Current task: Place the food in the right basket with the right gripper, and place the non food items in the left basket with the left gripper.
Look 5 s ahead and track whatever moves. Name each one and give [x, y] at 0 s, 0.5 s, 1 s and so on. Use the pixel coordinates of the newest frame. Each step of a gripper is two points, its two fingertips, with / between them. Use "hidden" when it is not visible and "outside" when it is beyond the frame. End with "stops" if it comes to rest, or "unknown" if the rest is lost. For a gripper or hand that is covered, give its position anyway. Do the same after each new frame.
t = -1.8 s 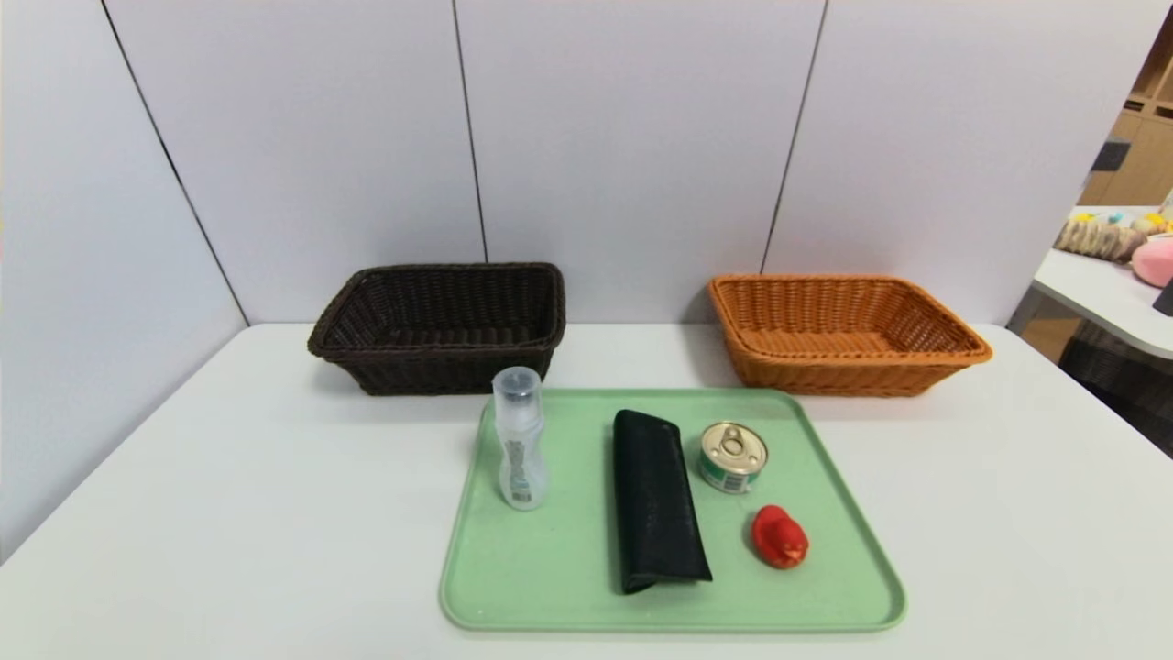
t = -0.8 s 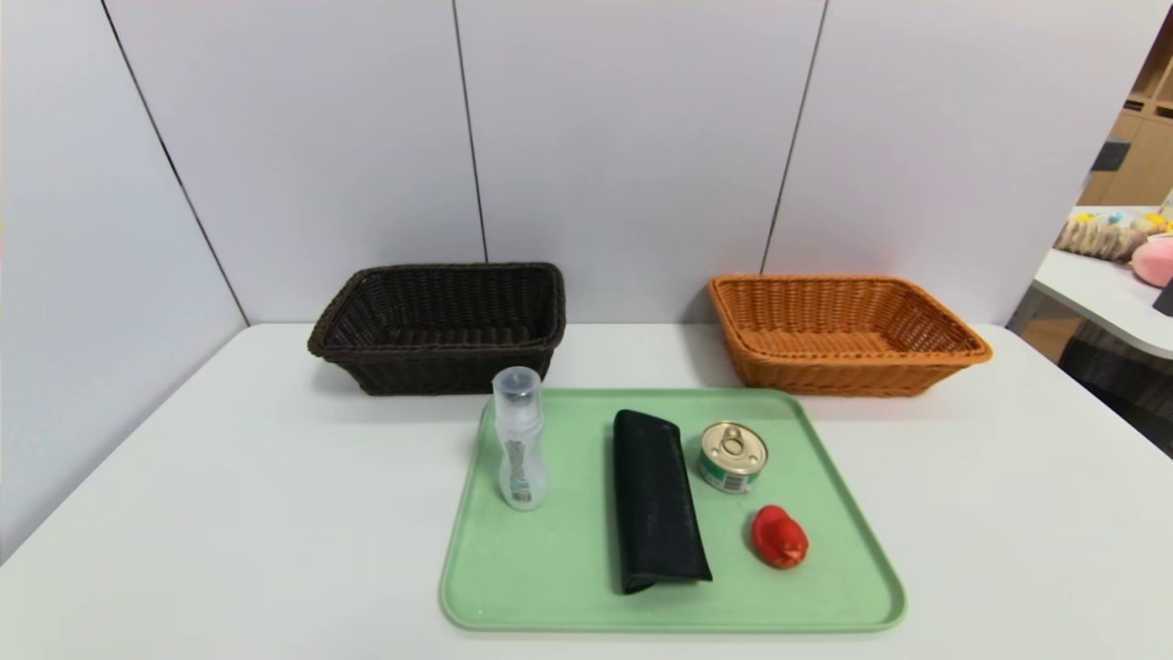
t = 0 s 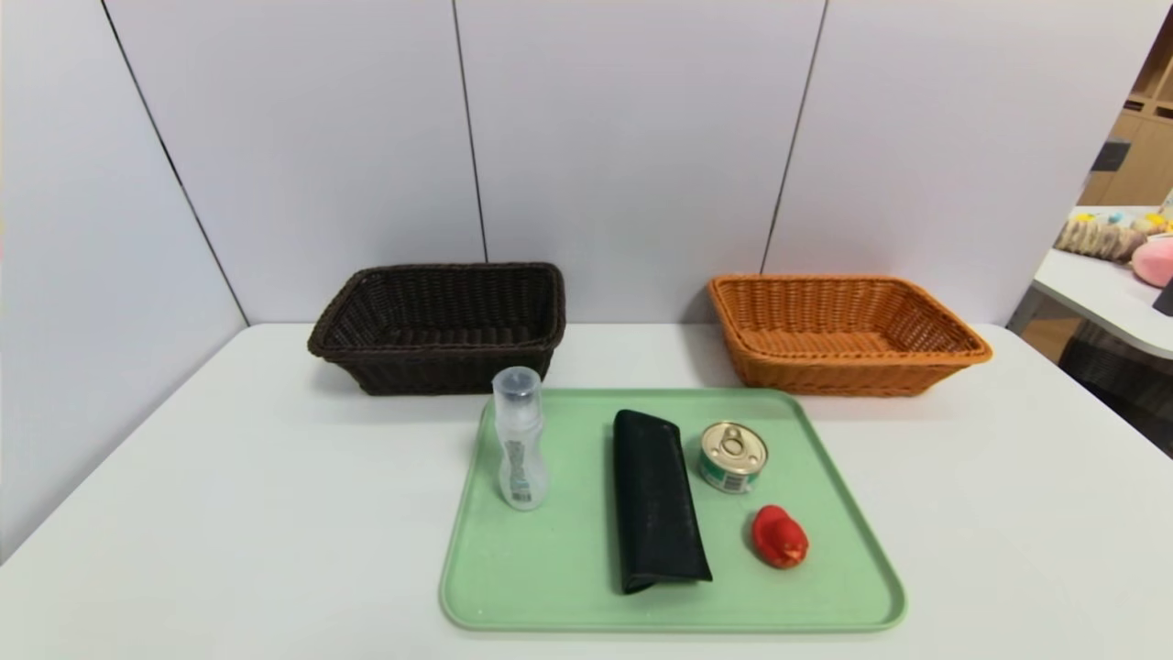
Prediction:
robot's left gripper: outside outside outside [68, 408]/[181, 455] [322, 405]/[398, 449] [435, 425]/[506, 465] [476, 453]/[551, 496] [492, 418]/[570, 452] [497, 427]/[574, 460] [498, 419]/[576, 448] [500, 423]/[577, 451]
robot's right gripper: outside outside outside [1138, 155]/outside [1020, 169]/[1134, 171] [1007, 194]/[1120, 197] [1007, 202]/[1118, 205] [1009, 221]/[1120, 223] stops

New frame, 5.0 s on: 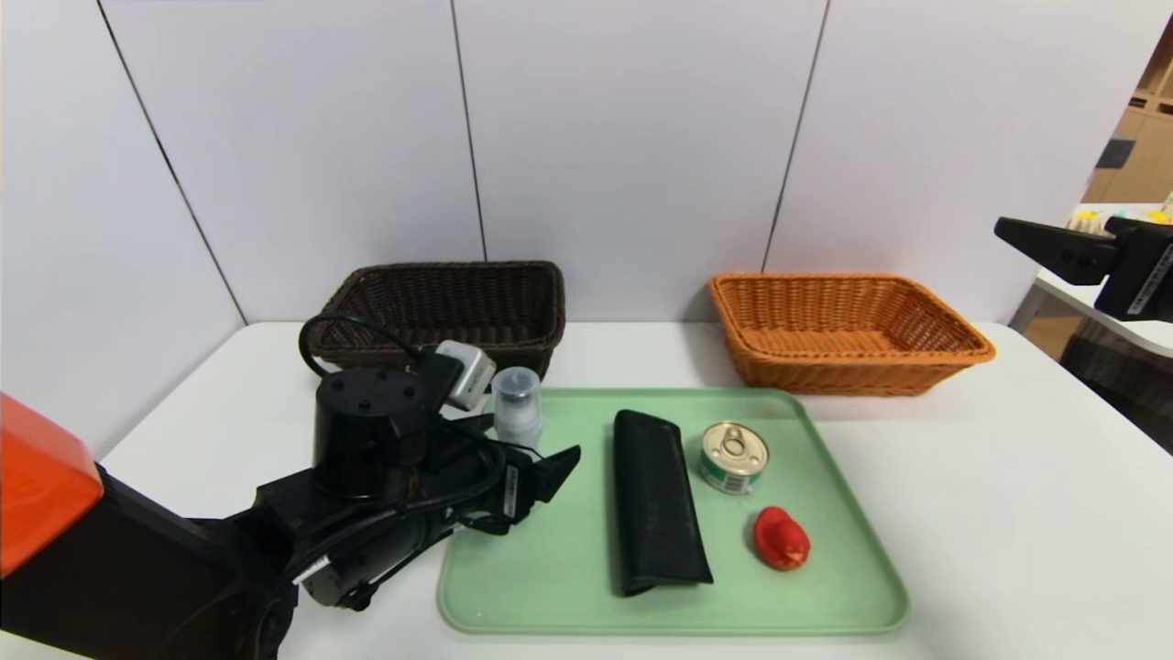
clear plastic bottle: [520, 440] [519, 438] [520, 389] [521, 337] [514, 293] [482, 272] [450, 250] [447, 263] [444, 275] [443, 288] [458, 293]
robot's left gripper: [500, 423]/[577, 451] [523, 433]/[556, 445] [526, 434]/[551, 443] [529, 381]/[556, 388] [518, 260]/[549, 263] [453, 213]/[480, 211] [444, 247]/[468, 246] [446, 266]/[467, 266] [441, 277]/[462, 277] [442, 288]/[462, 288] [429, 289]/[475, 288]
robot's right gripper: [1015, 221]/[1127, 224] [1012, 229]/[1123, 231] [1008, 239]/[1118, 240] [1006, 249]/[1117, 251] [1017, 241]/[1131, 245] [1031, 198]/[1129, 212] [1064, 148]/[1165, 170] [1074, 154]/outside [1072, 163]/[1171, 200] [1059, 185]/[1159, 219] [1040, 203]/[1138, 235]

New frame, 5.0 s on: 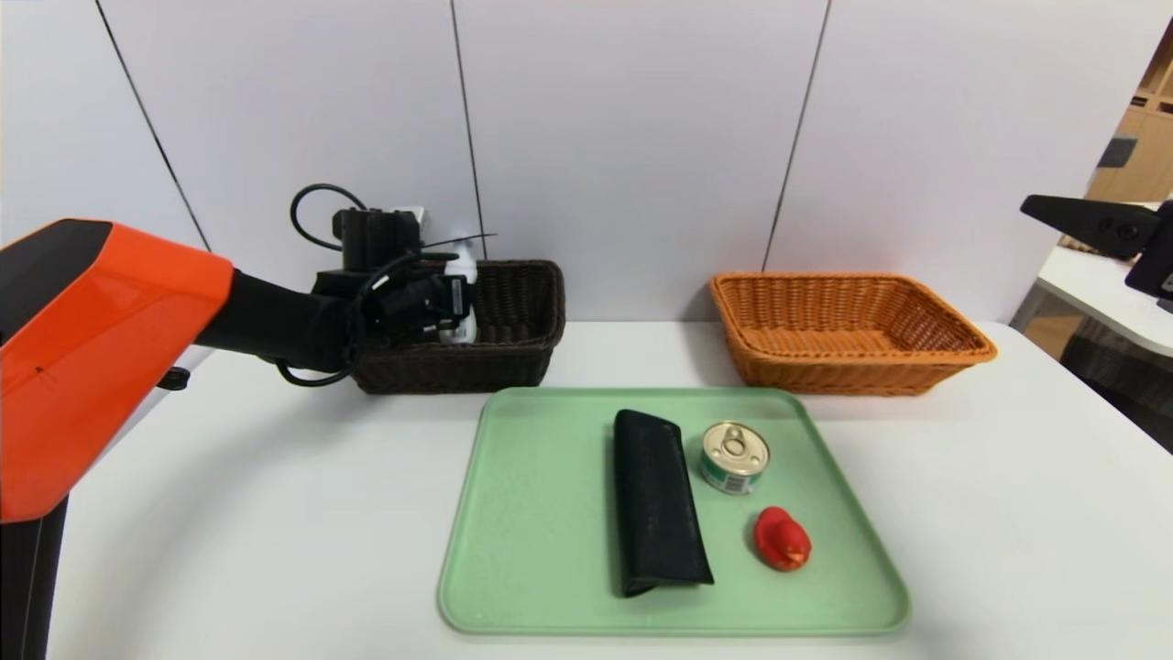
robot's left gripper: [429, 289]/[475, 288] [436, 256]/[500, 256] [553, 316]/[648, 334] [571, 392]/[677, 419] [597, 400]/[702, 420] [604, 443]/[703, 467] [614, 461]/[709, 489] [612, 468]/[705, 498] [611, 472]/[704, 502] [611, 477]/[703, 506] [637, 483]/[688, 494]
robot's right gripper: [1040, 203]/[1138, 235] [1027, 208]/[1124, 240] [1021, 215]/[1119, 246] [1021, 224]/[1119, 254] [1018, 236]/[1115, 265] [1014, 248]/[1111, 277] [1027, 250]/[1126, 281] [1038, 245]/[1138, 277] stops

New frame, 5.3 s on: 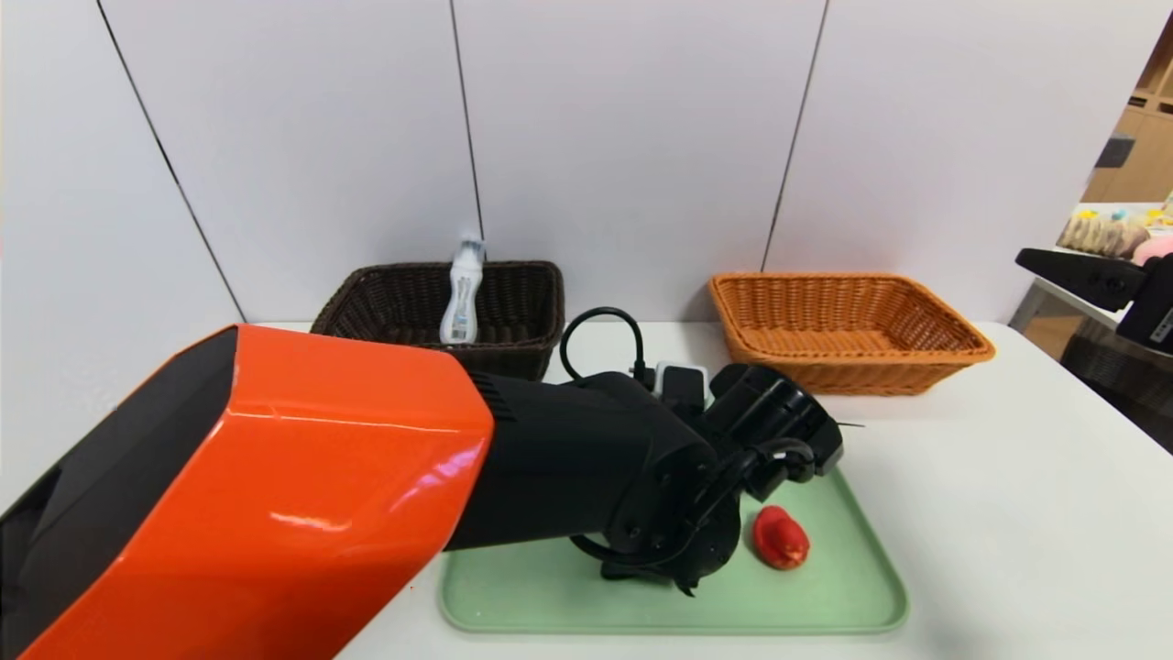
black glasses case: [645, 491] [613, 459] [510, 374] [401, 286] [399, 292] [404, 304] stops
robot's left gripper: [643, 480]/[683, 488] [622, 444]/[659, 450] [553, 329]/[590, 329] [402, 246]/[433, 240] [392, 265]/[417, 259] [394, 286]/[418, 280] [383, 295]/[432, 282] [367, 272]/[436, 256] [381, 267]/[476, 256] [394, 390]/[496, 423] [336, 400]/[444, 438]
robot's right gripper: [1035, 254]/[1134, 285] [1029, 269]/[1127, 299] [1029, 272]/[1126, 303] [1025, 276]/[1121, 307] [1031, 301]/[1128, 332] [1036, 301]/[1132, 333] [1035, 302]/[1131, 334] [1031, 296]/[1125, 325] [991, 293]/[1078, 315] [896, 448]/[985, 432] [812, 460]/[908, 449]

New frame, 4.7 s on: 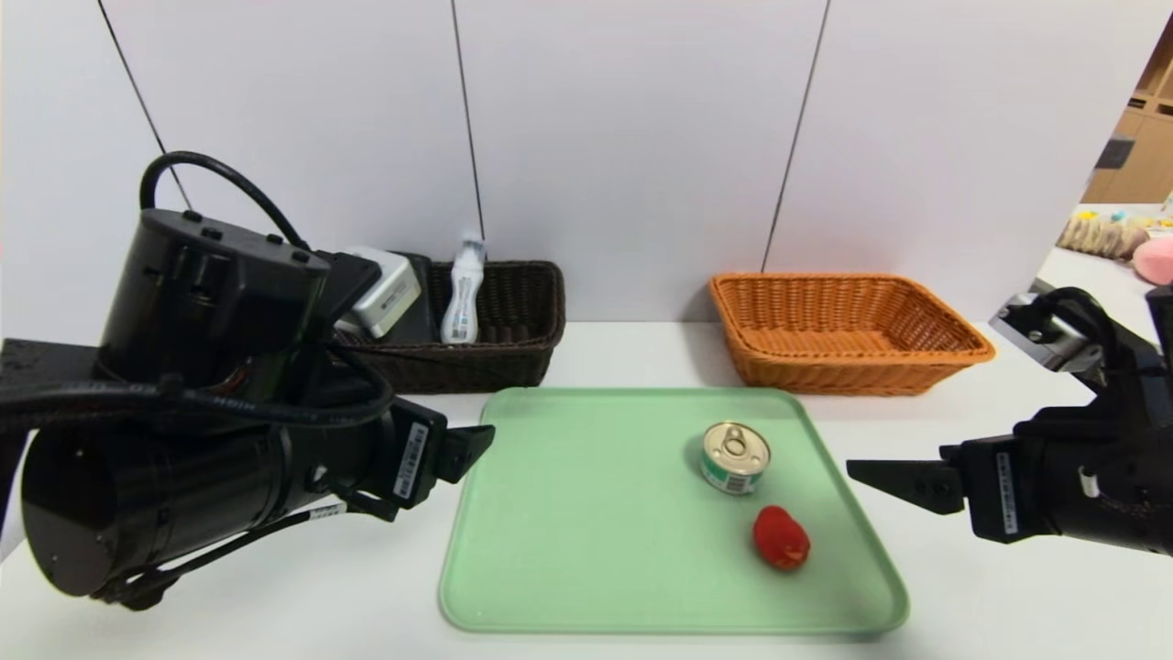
red pepper: [779, 537] [779, 537] [779, 537] [779, 537] [779, 537] [779, 537] [779, 537] [779, 537] hidden [640, 339] [590, 273]
robot's left gripper: [384, 392]/[487, 430] [283, 403]/[396, 435] [169, 416]/[295, 434] [121, 425]/[255, 439] [112, 429]/[247, 443] [106, 429]/[242, 442] [104, 429]/[241, 442] [103, 428]/[240, 441] [104, 427]/[240, 440] [101, 434]/[238, 443] [73, 438]/[216, 441]
robot's right gripper: [857, 456]/[948, 441] [786, 471]/[883, 458] [751, 476]/[851, 464] [740, 509]/[838, 491] [727, 530]/[824, 510] [727, 535]/[824, 514] [726, 538]/[823, 518] [754, 535]/[796, 526] [734, 533]/[773, 522] [661, 392]/[698, 390] [585, 242]/[616, 249]

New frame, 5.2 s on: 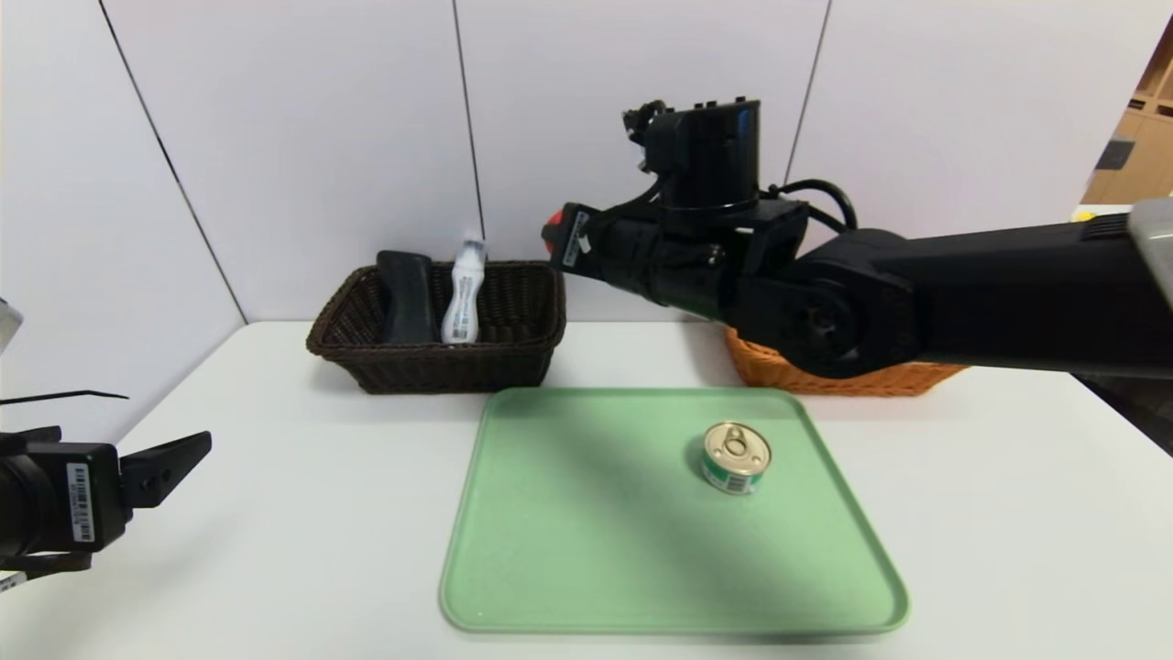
red pepper: [561, 233] [526, 247] [508, 275] [501, 295] [497, 314] [493, 325] stops
robot's left gripper: [60, 437]/[205, 437] [61, 436]/[205, 436] [75, 445]/[215, 448] [76, 446]/[216, 448] [75, 446]/[215, 448] [80, 415]/[220, 417] [118, 393]/[251, 398] stops
robot's right gripper: [561, 221]/[589, 229] [518, 235]/[542, 242] [497, 266]/[519, 270] [497, 280]/[518, 284] [485, 280]/[532, 286] [488, 245]/[554, 255] [537, 209]/[623, 205] [657, 301]/[754, 281] [787, 441]/[885, 406] [821, 490]/[917, 454] [814, 508]/[908, 476]

